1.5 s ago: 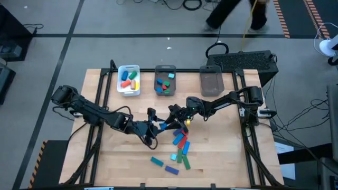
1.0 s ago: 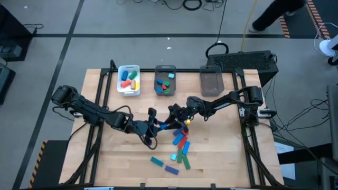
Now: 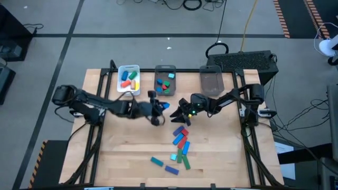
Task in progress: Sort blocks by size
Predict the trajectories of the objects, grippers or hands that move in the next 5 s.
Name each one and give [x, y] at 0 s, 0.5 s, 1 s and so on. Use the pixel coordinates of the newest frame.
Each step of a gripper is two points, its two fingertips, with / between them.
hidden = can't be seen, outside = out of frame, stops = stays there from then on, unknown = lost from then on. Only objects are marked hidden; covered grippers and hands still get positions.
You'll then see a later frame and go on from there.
blue cube: [165, 106] [168, 97] [171, 88] stops
robot's left gripper: [167, 103]/[167, 106] [165, 84]/[165, 87] [166, 81]/[167, 85] [166, 80]/[167, 84] [167, 86]/[168, 90] [168, 105]/[168, 109] [168, 119]/[169, 123] [169, 121]/[169, 126] [169, 121]/[169, 126] [169, 121]/[169, 125] [171, 122]/[171, 127]
robot's right gripper: [171, 120]/[170, 116] [172, 121]/[171, 117] [172, 122]/[171, 117] [173, 125]/[171, 119] [171, 140]/[169, 133] [173, 152]/[173, 144] [182, 137]/[184, 130] [183, 133]/[186, 127] [183, 134]/[186, 128] [185, 132]/[188, 128] [183, 130]/[184, 126]

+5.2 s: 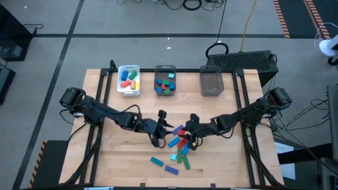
red cube: [181, 132] [178, 136] [176, 134] [174, 134] [175, 133] [177, 129] [177, 112] [171, 85] [167, 82] [167, 84] [168, 86]
robot's left gripper: [174, 127]/[173, 132] [175, 133]/[172, 140] [178, 130]/[174, 139] [178, 132]/[176, 136] [178, 131]/[177, 134] [180, 128]/[179, 132] [181, 110]/[180, 114] [169, 81]/[170, 85] [167, 79]/[169, 83] [165, 78]/[167, 83] [165, 91]/[166, 97]
robot's right gripper: [179, 135]/[180, 131] [176, 140]/[176, 136] [174, 137]/[174, 133] [173, 136]/[172, 132] [172, 136]/[172, 129] [181, 131]/[182, 123] [193, 124]/[196, 117] [191, 126]/[194, 120] [188, 129]/[190, 122] [182, 132]/[184, 124] [173, 146]/[173, 139]

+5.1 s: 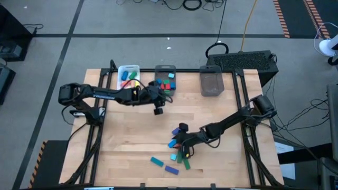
light blue cube: [173, 157] [173, 157] [173, 157] [173, 157] hidden [176, 142] [175, 137] [174, 139] [174, 140] [176, 135] [178, 123]
robot's left gripper: [166, 93]/[167, 99] [169, 110]/[170, 116] [172, 114]/[172, 120] [172, 116]/[172, 123] [171, 119]/[171, 125] [172, 129]/[170, 135] [176, 137]/[173, 142] [177, 137]/[174, 142] [177, 138]/[176, 141] [179, 135]/[178, 138] [181, 123]/[180, 126]
robot's right gripper: [172, 148]/[172, 140] [172, 159]/[171, 150] [174, 161]/[174, 153] [174, 157]/[173, 152] [175, 155]/[173, 151] [178, 142]/[177, 137] [176, 140]/[175, 136] [175, 141]/[174, 137] [175, 142]/[174, 136] [182, 139]/[181, 132] [190, 133]/[191, 127]

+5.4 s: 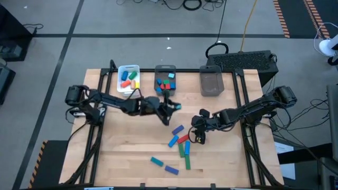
light blue cube: [178, 107] [170, 82] hidden [168, 87] [168, 87] [168, 87] [168, 87] [168, 87] [168, 87] hidden hidden
long purple block: [178, 130] [178, 130] [178, 130] [178, 130] [178, 130] [177, 130] [176, 128] [179, 116] [182, 102] [187, 94] [185, 94]
robot's left gripper: [181, 105]/[181, 108] [169, 79]/[170, 82] [167, 79]/[168, 82] [166, 78]/[168, 83] [170, 82]/[172, 87] [171, 87]/[173, 93] [172, 87]/[173, 93] [172, 85]/[173, 91] [176, 93]/[176, 100] [177, 86]/[179, 92] [179, 91]/[180, 96]
robot's right gripper: [191, 132]/[193, 126] [191, 132]/[192, 126] [190, 129]/[191, 124] [185, 131]/[186, 125] [181, 133]/[180, 126] [180, 131]/[179, 125] [180, 129]/[180, 126] [178, 121]/[178, 117] [184, 105]/[185, 102] [190, 97]/[191, 94] [188, 96]/[189, 93]

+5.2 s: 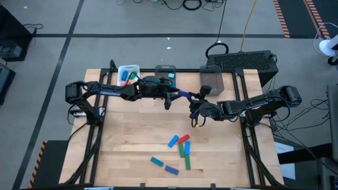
long purple block: [184, 94] [184, 96] [185, 95] [186, 94] [188, 91] [195, 84] [204, 82] [207, 83] [209, 85] [210, 87] [211, 90]
robot's left gripper: [180, 91]/[181, 96] [182, 92]/[183, 95] [182, 92]/[183, 96] [183, 93]/[184, 95] [184, 91]/[185, 93] [193, 84]/[193, 86] [201, 81]/[202, 83] [205, 82]/[206, 84] [205, 83]/[206, 86] [200, 85]/[200, 90] [187, 90]/[185, 96]
robot's right gripper: [188, 96]/[189, 93] [187, 98]/[189, 94] [188, 96]/[190, 93] [189, 96]/[190, 93] [192, 94]/[195, 90] [201, 96]/[208, 91] [202, 104]/[208, 99] [202, 107]/[208, 102] [202, 107]/[208, 102] [200, 112]/[206, 106] [205, 120]/[208, 114]

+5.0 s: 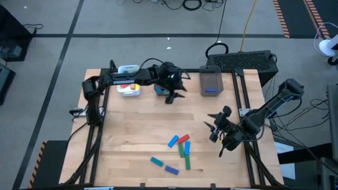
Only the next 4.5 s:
long red block: [183, 139] [183, 139] [183, 139] [184, 137] [186, 131] [187, 126] [198, 106] [208, 88] [209, 85] [209, 83]
robot's left gripper: [186, 91]/[185, 97] [177, 120]/[174, 125] [177, 131]/[174, 137] [177, 132]/[174, 137] [177, 131]/[174, 137] [173, 127]/[170, 133] stops
robot's right gripper: [204, 121]/[207, 115] [194, 138]/[196, 132] [189, 138]/[189, 132] [188, 138]/[187, 132] [185, 139]/[184, 135] [189, 130]/[189, 127] [198, 111]/[198, 108] [210, 90]/[212, 88] [211, 86]/[214, 84] [210, 85]/[214, 82]

